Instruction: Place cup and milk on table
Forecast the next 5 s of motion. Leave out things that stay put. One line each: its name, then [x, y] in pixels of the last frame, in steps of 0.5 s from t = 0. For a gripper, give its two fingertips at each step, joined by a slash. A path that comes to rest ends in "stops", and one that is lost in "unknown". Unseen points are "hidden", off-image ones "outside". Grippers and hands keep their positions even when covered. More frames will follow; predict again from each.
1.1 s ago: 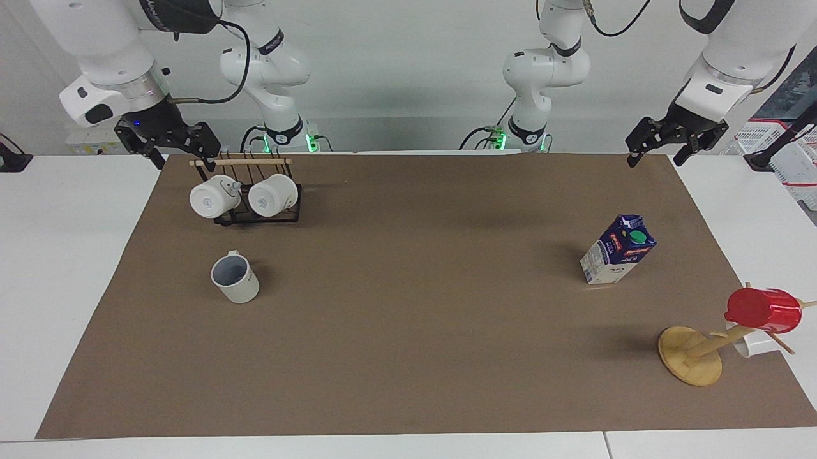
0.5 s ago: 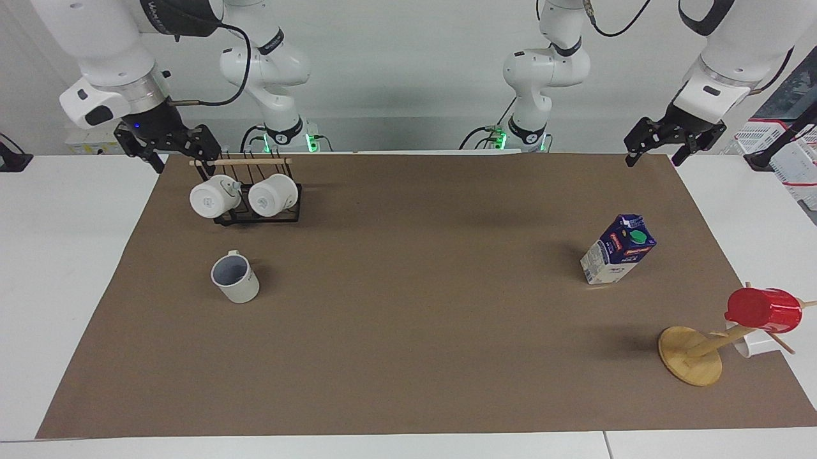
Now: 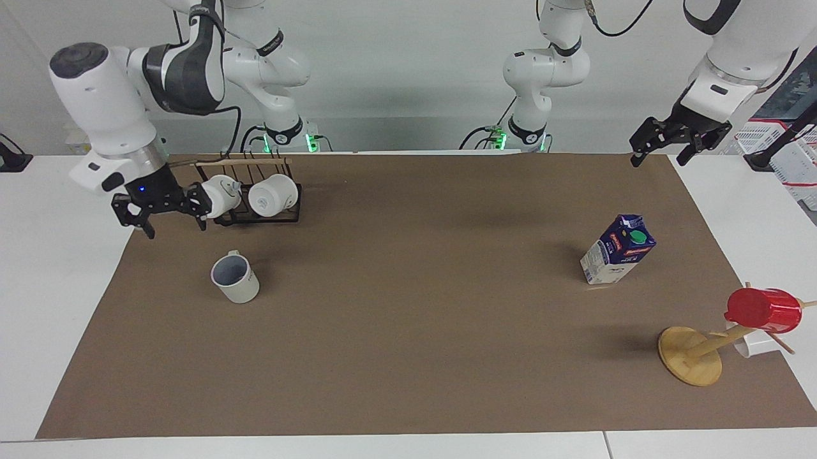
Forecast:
white mug with dark interior: [235, 277] [235, 277] [235, 277] [236, 277] [248, 274] [287, 261] [351, 257] [385, 260] [393, 266] stops
blue and white milk carton: [618, 250] [618, 250] [618, 250] [618, 250] [618, 250] [618, 251] [622, 249] [638, 231] [646, 217] [646, 215] [586, 220]
robot's left gripper: [638, 163]/[681, 162] [639, 167]/[681, 166] [632, 200]/[673, 198] [624, 226]/[662, 222] [615, 237]/[652, 234] [618, 240]/[649, 237] [630, 240]/[646, 239] [651, 207]/[669, 205] [657, 196]/[675, 194] [657, 195]/[675, 193] [596, 200]/[614, 197]
robot's right gripper: [155, 235]/[203, 228] [178, 278]/[219, 268] [190, 282]/[228, 272] [217, 285]/[231, 281] [222, 280]/[223, 279] [273, 262]/[275, 262] [335, 256]/[337, 256] [375, 259]/[377, 259] [378, 264]/[379, 265] [368, 264]/[382, 267] [274, 230]/[315, 238]

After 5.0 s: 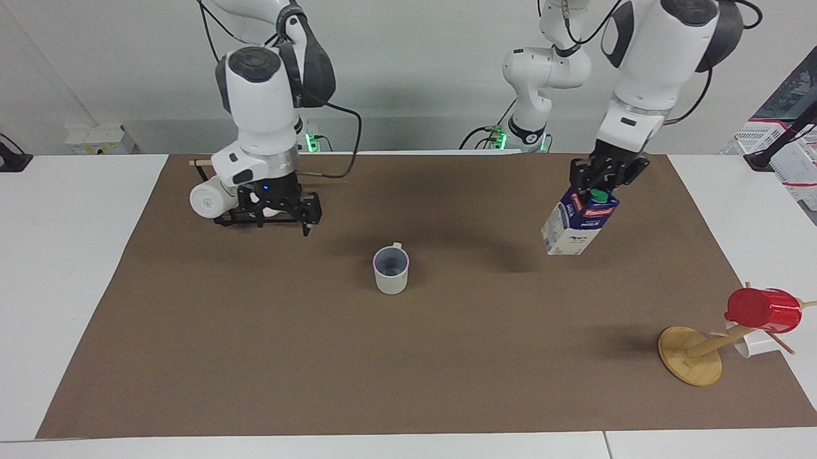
blue and white milk carton: [580, 221] [485, 233] [444, 254] stops
robot's left gripper: [586, 201]/[604, 199] [481, 216]/[498, 213] [433, 241]/[449, 237] [432, 247]/[448, 243] [422, 246]/[456, 238] [466, 215]/[507, 205] [554, 205]/[596, 200] [614, 190]/[657, 186] [636, 176]/[679, 174] stops
robot's right gripper: [264, 225]/[306, 233] [169, 188]/[214, 193] [159, 175]/[205, 182] [174, 176]/[218, 181] [167, 167]/[213, 173] [172, 169]/[218, 174] stops

